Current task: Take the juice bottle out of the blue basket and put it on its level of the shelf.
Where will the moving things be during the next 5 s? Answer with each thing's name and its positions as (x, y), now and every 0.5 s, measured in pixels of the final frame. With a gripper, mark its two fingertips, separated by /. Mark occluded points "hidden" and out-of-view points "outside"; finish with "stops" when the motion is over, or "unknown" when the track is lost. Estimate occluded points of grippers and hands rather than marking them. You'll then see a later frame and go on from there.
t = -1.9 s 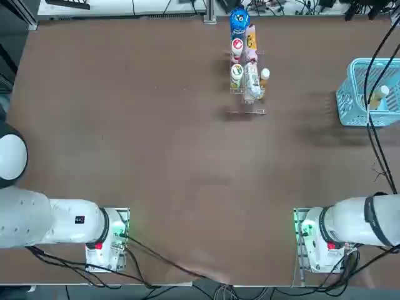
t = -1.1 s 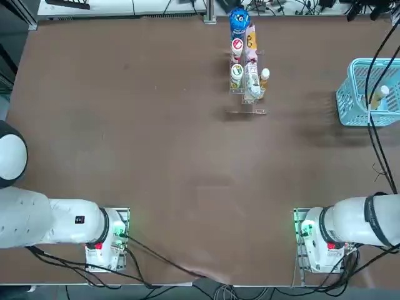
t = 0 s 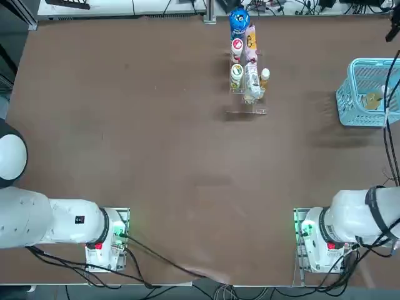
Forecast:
right gripper: (388, 41)/(399, 42) (390, 55)/(399, 56) (387, 69)/(399, 71) (383, 79)/(399, 80) (380, 79)/(399, 79) (378, 80)/(397, 80) (375, 82)/(394, 82) (374, 85)/(391, 85) (372, 87)/(389, 87) (370, 89)/(387, 88) (369, 90)/(387, 88)

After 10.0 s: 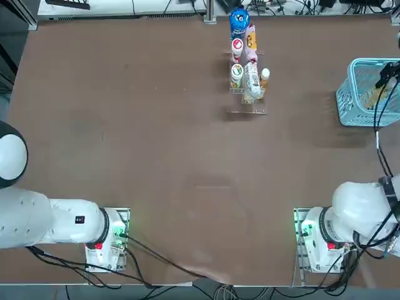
yellow juice bottle with white cap: (379, 93) (385, 73) (378, 46) (343, 38) (313, 38) (291, 42) (279, 46) (272, 50) (269, 52) (265, 53) (263, 56)
right gripper: (377, 88)/(389, 86) (389, 64)/(398, 64) (380, 37)/(389, 37) (343, 31)/(352, 31) (312, 35)/(320, 32) (290, 42)/(296, 37) (279, 47)/(284, 41) (272, 51)/(277, 44) (269, 53)/(273, 46) (266, 56)/(270, 48) (265, 59)/(268, 51)

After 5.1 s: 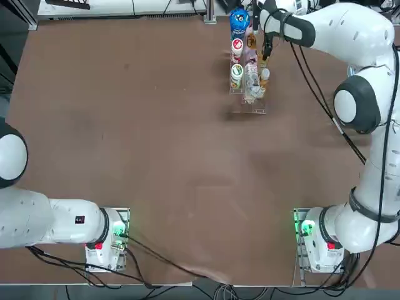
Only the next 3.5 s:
right gripper: (264, 60)/(267, 52) (263, 62)/(267, 54) (268, 51)/(273, 44) (281, 35)/(286, 26) (298, 19)/(308, 11) (315, 11)/(332, 6) (328, 11)/(350, 8) (335, 15)/(358, 13)

